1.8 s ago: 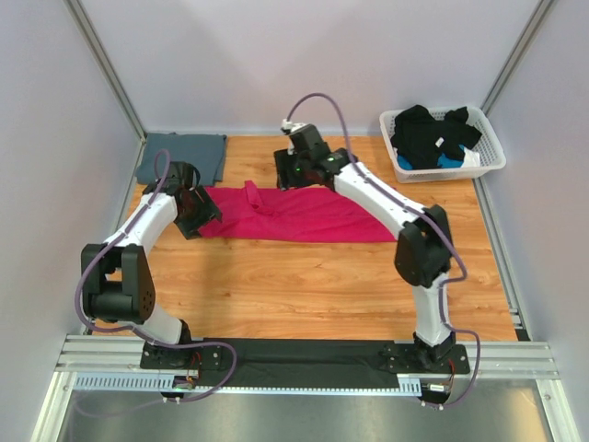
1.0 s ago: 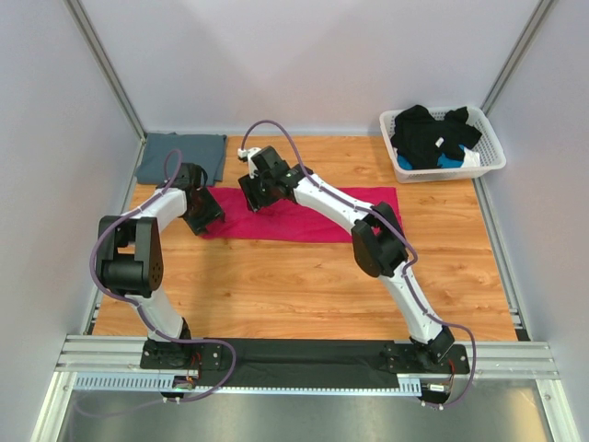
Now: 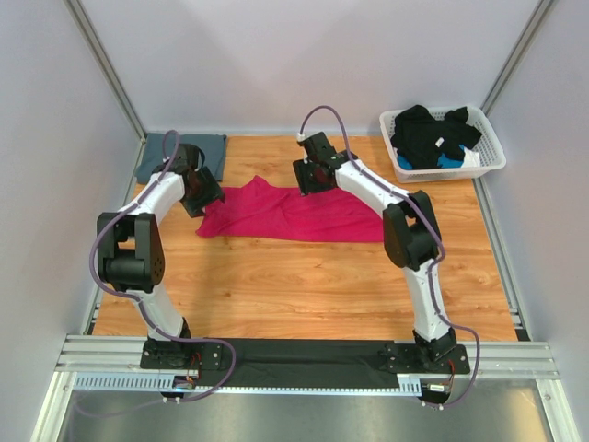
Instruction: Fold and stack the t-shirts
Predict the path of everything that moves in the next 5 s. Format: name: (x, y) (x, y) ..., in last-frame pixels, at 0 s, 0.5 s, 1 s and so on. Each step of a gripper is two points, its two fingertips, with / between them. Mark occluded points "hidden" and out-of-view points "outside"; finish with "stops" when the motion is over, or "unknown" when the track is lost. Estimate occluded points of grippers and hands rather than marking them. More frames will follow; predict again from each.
magenta t-shirt: (301, 214) (301, 214) (302, 216) (311, 233) (318, 262) (314, 256) (313, 253) (313, 253) (313, 253) (313, 249) (311, 239)
robot's left gripper: (205, 214)/(222, 202) (235, 202)/(255, 183) (239, 217)/(256, 199) (251, 204)/(270, 192) (291, 192)/(313, 188) (301, 189)/(322, 186) (278, 148)/(305, 145) (249, 242)/(273, 237) (277, 252)/(289, 249) (290, 249)/(298, 248) (281, 242)/(291, 240)
robot's right gripper: (303, 195)/(317, 191) (342, 228)/(359, 212) (343, 224)/(355, 209) (329, 265)/(344, 246) (308, 301)/(332, 288) (296, 311)/(322, 302) (321, 228)/(357, 229) (339, 188)/(369, 192) (299, 163)/(308, 164) (306, 162)/(314, 164) (300, 149)/(316, 155)

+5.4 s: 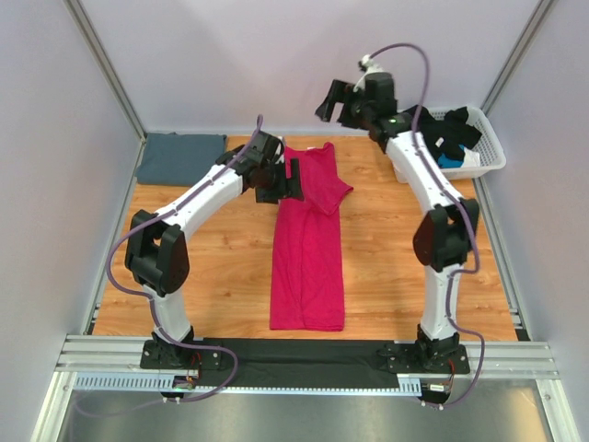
robot's left gripper: (279, 202)/(303, 199) (261, 178)/(284, 171) (263, 196)/(285, 189) (260, 198)/(283, 191) (253, 199)/(275, 192) (251, 202)/(273, 195) (250, 203)/(272, 196) (249, 203)/(272, 196) (248, 207)/(270, 200) (244, 229)/(267, 221) (248, 306)/(267, 297)
robot's right gripper: (320, 113)/(346, 119) (351, 161)/(370, 168) (353, 187)/(365, 192) (351, 189)/(352, 190) (337, 173)/(337, 173) (347, 182)/(360, 186) (351, 188)/(351, 188) (339, 181)/(339, 181) (304, 179)/(316, 180) (317, 181)/(342, 185) (342, 307)/(359, 312)

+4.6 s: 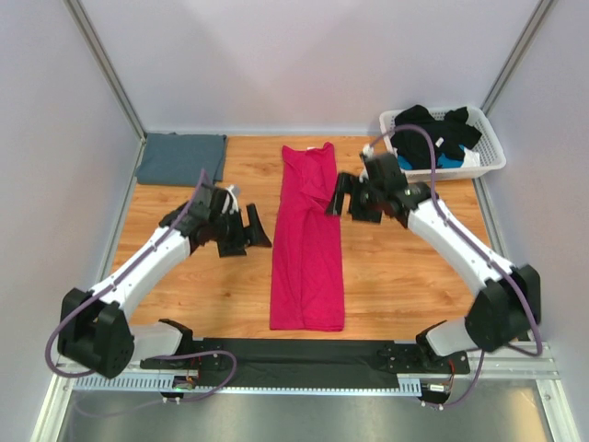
magenta t-shirt: (307, 240) (307, 240) (307, 240) (307, 240) (306, 238) (306, 222) (305, 212) (305, 209) stops
robot's left gripper: (247, 252)/(270, 244) (250, 314)/(268, 305) (262, 322)/(277, 315) (272, 322)/(275, 321) (268, 324)/(268, 324) (271, 271)/(271, 271) (270, 221)/(270, 221) (271, 214)/(271, 214) (275, 207)/(275, 207) (274, 211)/(274, 211) (263, 190)/(284, 183)
robot's right gripper: (326, 213)/(351, 218) (337, 310)/(352, 315) (334, 321)/(344, 325) (340, 323)/(342, 324) (342, 323)/(342, 323) (338, 284)/(338, 284) (340, 229)/(340, 229) (334, 215)/(334, 215) (340, 213)/(340, 213) (337, 208)/(337, 208) (333, 193)/(347, 199)

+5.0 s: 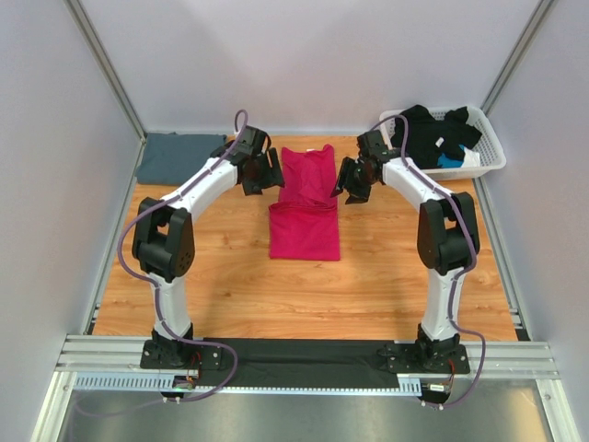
magenta t-shirt: (306, 205) (306, 205) (306, 205) (306, 205) (306, 205) (306, 205) (306, 217) (306, 237) (306, 254) (306, 249) (308, 237)
robot's left gripper: (263, 192)/(284, 186) (276, 211)/(285, 207) (279, 199)/(284, 197) (271, 197)/(283, 193) (260, 236)/(278, 232) (260, 258)/(273, 255) (269, 255)/(275, 254) (271, 263)/(271, 263) (263, 297)/(263, 297) (259, 269)/(259, 269) (266, 224)/(266, 224)
robot's right gripper: (333, 196)/(346, 202) (318, 211)/(322, 212) (317, 203)/(321, 205) (321, 200)/(331, 203) (335, 241)/(353, 247) (333, 256)/(344, 259) (332, 252)/(337, 254) (336, 263)/(336, 263) (339, 306)/(339, 306) (342, 283)/(342, 283) (349, 229)/(349, 229)

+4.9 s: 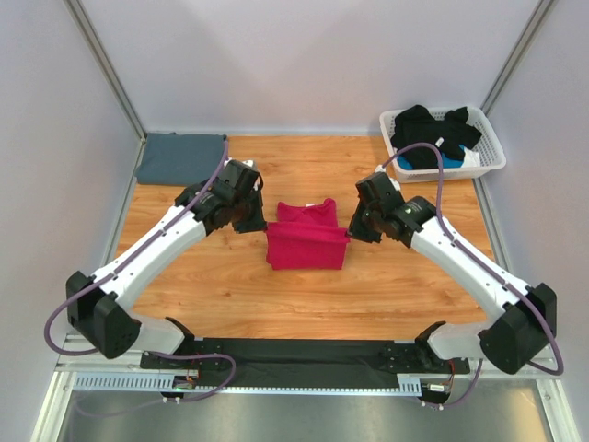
magenta t-shirt: (307, 238) (310, 230) (309, 221) (309, 219) (310, 216) (310, 213) (310, 211) (310, 211) (310, 211) (311, 210) (300, 196)
robot's left gripper: (265, 227)/(265, 227) (270, 209)/(270, 209) (271, 196)/(273, 196) (267, 181)/(275, 179) (289, 208)/(289, 208) (288, 191)/(288, 191) (286, 191)/(286, 191) (261, 189)/(283, 183) (265, 219)/(285, 211) (287, 215)/(291, 212) (284, 195)/(284, 195)
robot's right gripper: (349, 234)/(349, 234) (345, 213)/(345, 213) (339, 201)/(340, 202) (342, 176)/(346, 177) (332, 206)/(332, 206) (327, 187)/(327, 187) (335, 189)/(335, 189) (332, 169)/(358, 175) (349, 208)/(377, 215) (352, 211)/(381, 218) (358, 214)/(388, 222)

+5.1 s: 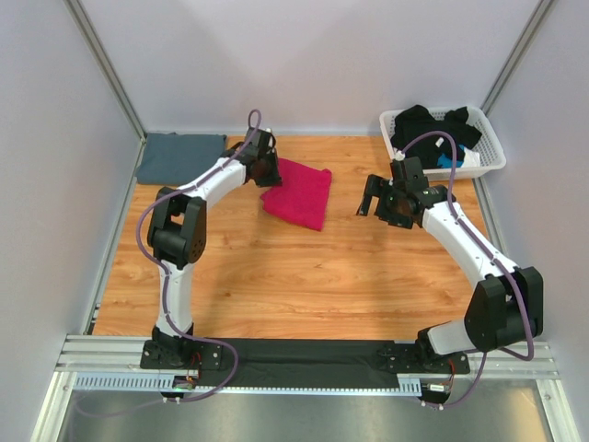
magenta t-shirt: (297, 193) (242, 164) (218, 159) (208, 155) (193, 149) (181, 154) stops
robot's left gripper: (279, 184)/(279, 184) (233, 155)/(233, 155) (205, 147)/(205, 147) (195, 142)/(195, 142) (176, 135)/(176, 135) (163, 144)/(163, 144) (150, 159)/(173, 151) (125, 139)/(154, 127) (131, 193)/(159, 179) (159, 149)/(159, 149) (148, 160)/(148, 160)
robot's right gripper: (359, 213)/(389, 222) (362, 213)/(391, 222) (365, 210)/(393, 221) (363, 210)/(390, 221) (361, 206)/(388, 217) (360, 200)/(387, 210) (359, 189)/(386, 199) (375, 165)/(405, 173) (387, 195)/(418, 202) (381, 192)/(409, 203) (384, 189)/(413, 203)

